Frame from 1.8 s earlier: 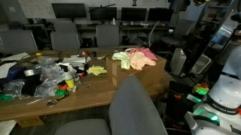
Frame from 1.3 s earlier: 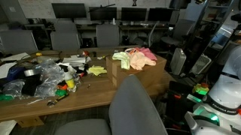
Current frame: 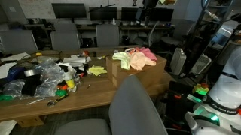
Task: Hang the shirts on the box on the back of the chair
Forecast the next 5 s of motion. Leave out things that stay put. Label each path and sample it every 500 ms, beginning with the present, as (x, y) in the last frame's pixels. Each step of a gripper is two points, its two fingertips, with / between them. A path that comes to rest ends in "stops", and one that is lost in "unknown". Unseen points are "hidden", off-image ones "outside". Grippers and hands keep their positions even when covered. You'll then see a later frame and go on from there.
gripper: (146, 25)/(138, 28) (143, 33)/(135, 35) (141, 42)/(133, 42) (141, 50)/(132, 50) (142, 55)/(133, 56) (143, 57)/(133, 58) (144, 58)/(135, 60) (144, 58)/(135, 60) (143, 61)/(137, 62) (141, 62)/(140, 63) (140, 58)/(139, 58)

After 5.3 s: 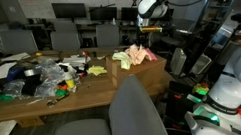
peach shirt: (138, 55) (143, 52) (151, 52) (159, 58) (166, 63) (170, 66) (167, 70) (158, 74) (150, 78) (146, 81) (143, 83)
gripper: (141, 51)/(140, 51) (147, 43)/(146, 43) (156, 38)/(156, 38) (166, 38)/(166, 39) (173, 41)/(175, 42) (179, 45)/(180, 46) (175, 48)/(177, 49) (161, 54)/(163, 56) (146, 62)/(148, 63) (136, 66)/(137, 67) (135, 67)/(136, 68)

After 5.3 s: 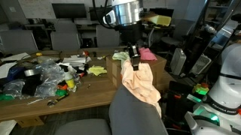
peach shirt: (142, 85) (135, 92) (131, 100) (131, 102) stops
gripper: (135, 68)/(136, 69) (135, 68)/(136, 72) (134, 63)/(136, 74) (129, 54)/(128, 64) (130, 33)/(123, 37) (136, 29)/(127, 31) (141, 35)/(131, 35) (145, 44)/(135, 44) (146, 51)/(136, 51) (148, 54)/(139, 54) (146, 52)/(137, 51)

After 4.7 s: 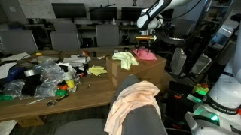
gripper: (148, 53)/(138, 53) (145, 51)/(136, 50) (146, 53)/(137, 53) (148, 54)/(139, 53) (149, 53)/(140, 53) (146, 58)/(137, 56) (147, 58)/(138, 57) (145, 58)/(139, 56) (142, 56)/(141, 56) (140, 52)/(139, 52) (138, 47)/(137, 46)

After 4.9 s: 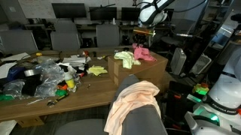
pink shirt: (143, 53) (140, 51) (143, 49) (151, 44) (157, 41) (166, 45) (175, 52) (178, 62) (182, 72) (180, 76) (176, 77)
gripper: (138, 47)/(138, 47) (136, 41)/(136, 41) (143, 31)/(143, 31) (155, 19)/(154, 19) (163, 13)/(162, 12) (175, 14)/(175, 14) (189, 21)/(189, 21) (198, 29)/(199, 29) (201, 36)/(201, 36) (196, 40)/(196, 41) (188, 42)/(189, 43)

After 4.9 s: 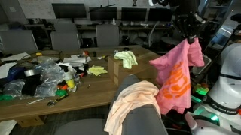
pink shirt: (177, 77) (171, 78) (166, 80) (161, 84) (156, 90) (152, 96) (149, 97) (147, 97) stops
gripper: (189, 42)/(190, 42) (182, 45)/(183, 46) (174, 48)/(174, 48) (163, 51)/(164, 52) (152, 62)/(153, 62) (141, 73)/(141, 73) (132, 77)/(132, 78) (121, 80)/(121, 82) (116, 73)/(116, 85) (110, 58)/(107, 74) (115, 32)/(107, 42)

